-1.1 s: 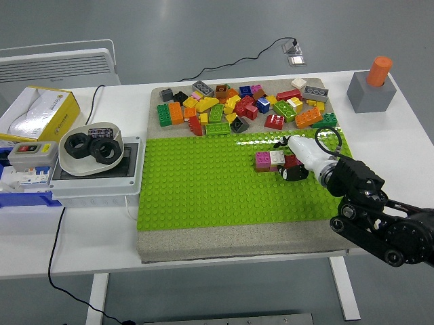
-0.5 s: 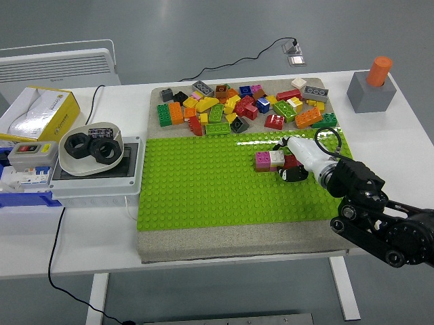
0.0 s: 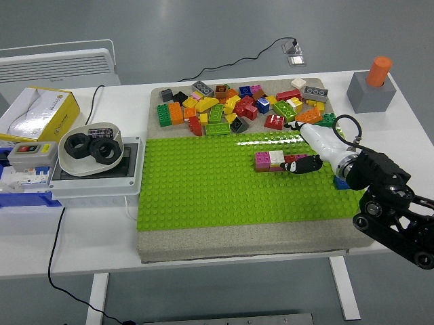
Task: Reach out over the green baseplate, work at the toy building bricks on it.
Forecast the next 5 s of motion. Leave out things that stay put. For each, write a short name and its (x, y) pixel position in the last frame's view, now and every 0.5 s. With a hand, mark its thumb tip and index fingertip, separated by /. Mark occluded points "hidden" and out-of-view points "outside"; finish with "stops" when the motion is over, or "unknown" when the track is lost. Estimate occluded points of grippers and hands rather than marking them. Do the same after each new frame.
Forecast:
white and black robot hand: (281, 165)/(285, 126) (273, 165)/(280, 148) (272, 165)/(277, 152) (273, 169)/(277, 156) (273, 171)/(276, 157) (274, 171)/(277, 158) (275, 155)/(279, 144) (305, 142)/(308, 126) (328, 142)/(331, 121) (355, 141)/(357, 118) (357, 158)/(355, 135)

